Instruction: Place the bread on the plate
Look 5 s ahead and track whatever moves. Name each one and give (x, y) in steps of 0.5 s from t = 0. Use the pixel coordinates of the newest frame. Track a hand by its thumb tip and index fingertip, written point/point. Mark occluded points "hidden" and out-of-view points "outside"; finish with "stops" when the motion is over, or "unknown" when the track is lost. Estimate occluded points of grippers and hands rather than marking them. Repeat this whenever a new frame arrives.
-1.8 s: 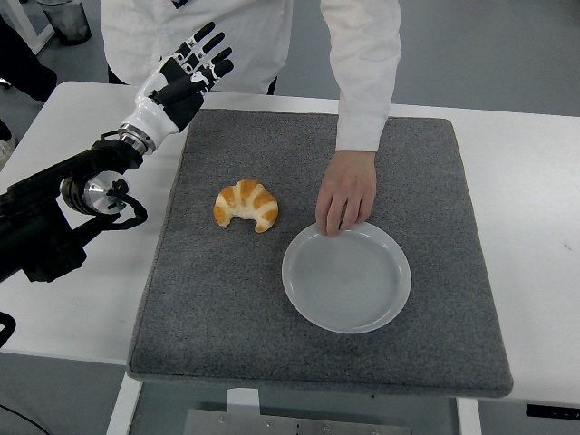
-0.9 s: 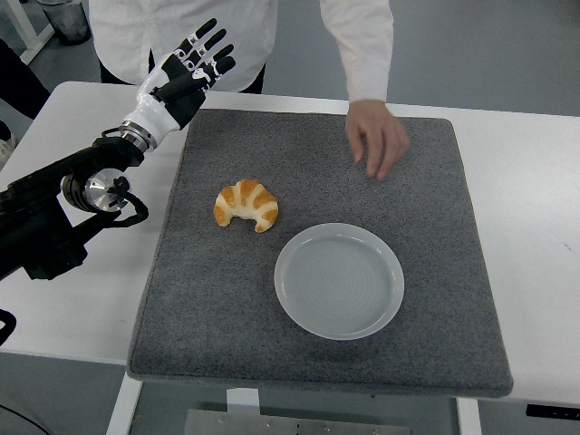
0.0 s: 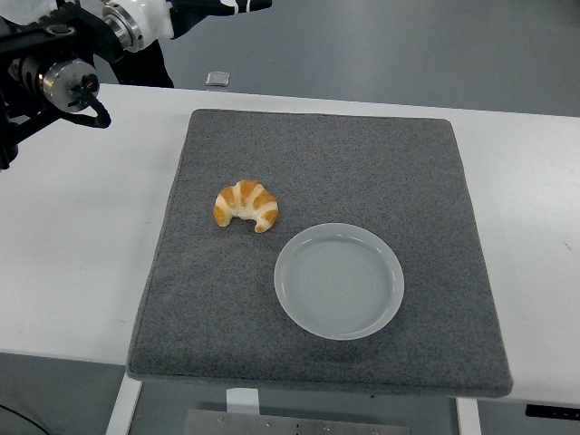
croissant bread: (246, 204) (246, 204) (246, 204) (246, 204) (246, 204) (246, 204) (247, 204) (250, 200) (252, 198) (251, 171) (197, 82)
black and white robot hand: (270, 3)/(254, 0) (280, 52)/(274, 0) (258, 140)/(294, 66) (230, 181)/(264, 114) (241, 206)/(271, 144) (254, 222)/(279, 158) (255, 227)/(283, 168) (257, 219)/(282, 177) (260, 212)/(280, 187) (260, 184)/(277, 161) (209, 97)/(227, 70)

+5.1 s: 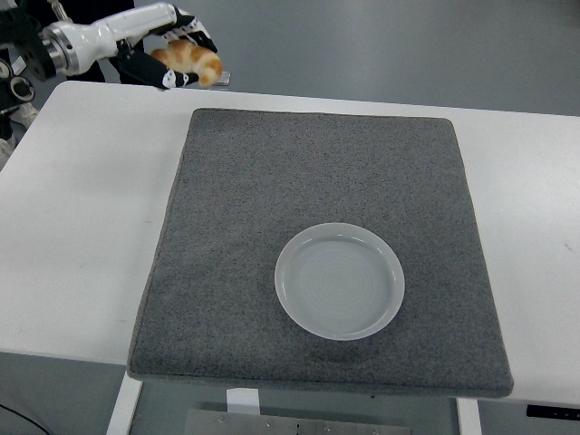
croissant bread: (185, 63) (318, 19) (421, 130) (391, 218) (365, 257) (346, 280) (341, 277) (341, 269) stops
black and white robot hand: (198, 78)/(217, 51) (329, 38)/(357, 8) (429, 149)/(464, 121) (398, 235)/(432, 216) (372, 272)/(403, 255) (353, 295)/(382, 278) (347, 291)/(375, 274) (345, 287)/(380, 256) (348, 279)/(395, 222) (353, 174)/(376, 93) (309, 100)/(307, 23)

